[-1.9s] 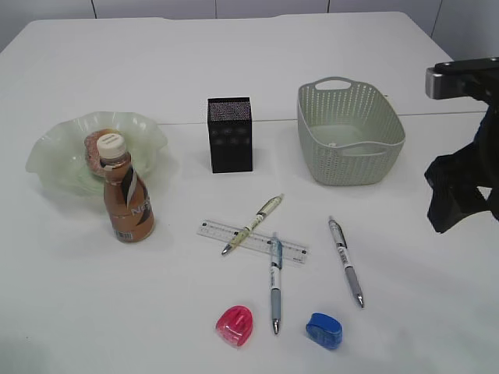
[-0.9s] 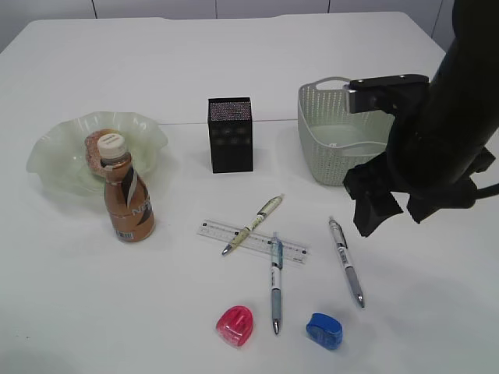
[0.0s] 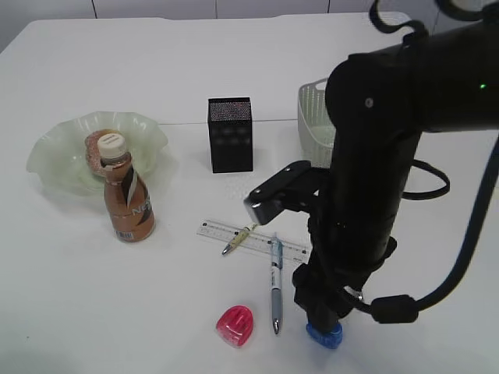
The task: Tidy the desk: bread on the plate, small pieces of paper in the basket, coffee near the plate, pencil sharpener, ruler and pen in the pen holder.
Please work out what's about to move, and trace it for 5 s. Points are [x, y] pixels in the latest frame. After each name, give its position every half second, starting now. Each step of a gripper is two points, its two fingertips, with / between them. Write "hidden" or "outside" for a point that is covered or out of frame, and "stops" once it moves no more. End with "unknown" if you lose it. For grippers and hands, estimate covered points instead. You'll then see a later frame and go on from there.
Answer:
blue pencil sharpener: [324, 330] [324, 330] [324, 330] [324, 332] [325, 325] [292, 232] [264, 123] [246, 101] [230, 97] [228, 118] hidden
robot's right gripper: [323, 331]/[348, 292] [315, 349]/[340, 311] [310, 351]/[332, 316] [317, 348]/[328, 330] [320, 343]/[328, 329] [284, 246]/[295, 237] [255, 106]/[266, 105] [224, 90]/[234, 91] [222, 93]/[232, 93] [220, 89]/[234, 90] [232, 101]/[251, 102]

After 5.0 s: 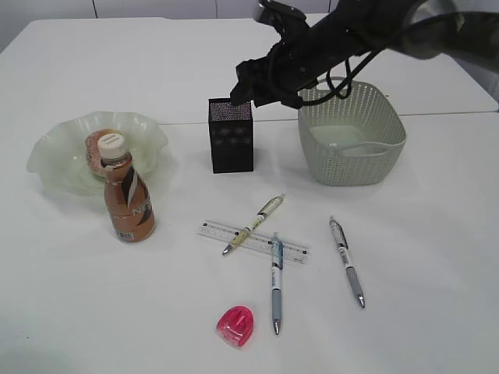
pink pencil sharpener: [235, 326] [235, 326] [235, 326] [235, 326] [235, 326] [235, 326] [235, 326] [237, 312] [241, 295] [243, 261] [242, 165]
robot's right gripper: [232, 101]/[251, 102] [249, 98]/[274, 96] [252, 212]/[278, 195] [221, 304]/[243, 274] [220, 347]/[243, 311] [221, 342]/[245, 302] [223, 344]/[246, 305] [226, 353]/[248, 316] [231, 353]/[247, 324] [239, 269]/[259, 249] [254, 120]/[273, 123]

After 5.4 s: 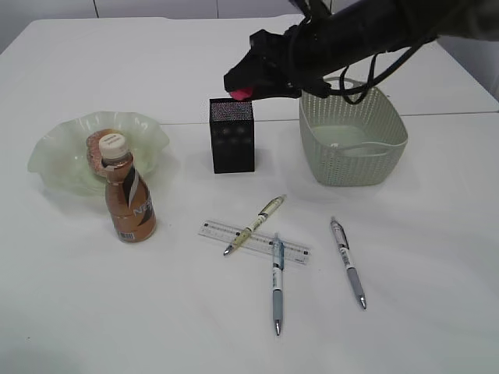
robot's right gripper: [228, 86]/[245, 93] [220, 83]/[235, 91] [220, 94]/[237, 102] [216, 94]/[237, 106] [254, 56]/[280, 61] [271, 126]/[296, 117] [226, 191]/[248, 175] [208, 202]/[222, 180] [207, 226]/[222, 198] [210, 242]/[224, 213] [209, 243]/[223, 214]

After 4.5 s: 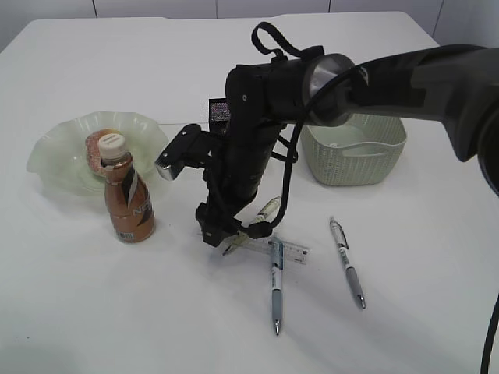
clear plastic ruler: [253, 241] [253, 241] [252, 241] [251, 238] [249, 236] [250, 183] [250, 104] [243, 58] [234, 56] [229, 66] [227, 92]
robot's right gripper: [210, 243]/[224, 213] [208, 243]/[223, 213] [210, 250]/[224, 220] [212, 246]/[222, 225] [214, 243]/[221, 228] [207, 177]/[217, 165] [217, 81]/[228, 75] [222, 15]/[233, 15] [218, 21]/[229, 19] [206, 30]/[218, 27] [205, 54]/[222, 49]

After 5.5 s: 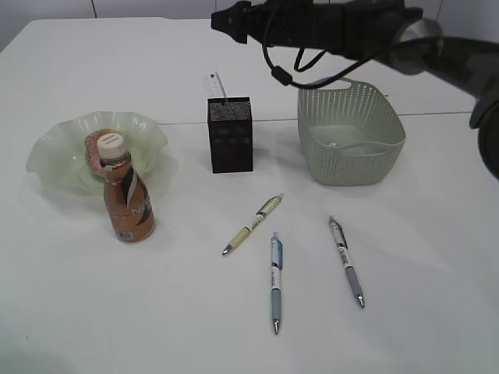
grey and white pen: [346, 261] [346, 261] [346, 261] [346, 261] [346, 261] [346, 261] [346, 261] [346, 261] [345, 262] [338, 252] [303, 192]
robot's right gripper: [212, 23]/[233, 25] [222, 49]/[248, 44] [235, 62]/[265, 57] [296, 178]/[327, 169] [324, 231]/[354, 218] [332, 237]/[361, 227] [332, 245]/[360, 235] [327, 257]/[350, 250] [333, 254]/[340, 252] [321, 255]/[327, 253] [294, 195]/[300, 194]

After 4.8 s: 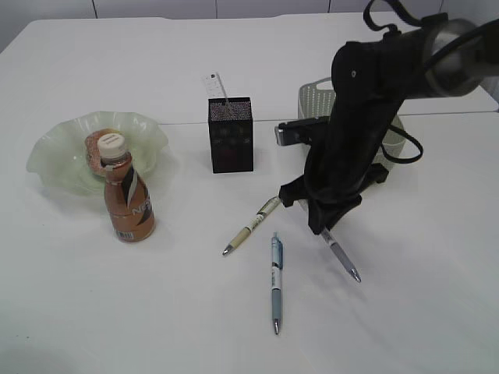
grey and white pen: [329, 238] [266, 124] [243, 61] [235, 59] [236, 72] [236, 116] [238, 127] [238, 127] hidden hidden hidden
robot's right gripper: [315, 234]/[321, 232] [260, 113]/[266, 114] [241, 54]/[245, 56] [232, 51]/[235, 52] [232, 67]/[238, 66] [224, 75]/[237, 73] [237, 62]/[252, 63] [278, 79]/[298, 82] [254, 175]/[279, 169] [233, 224]/[261, 221] [242, 244]/[277, 242]

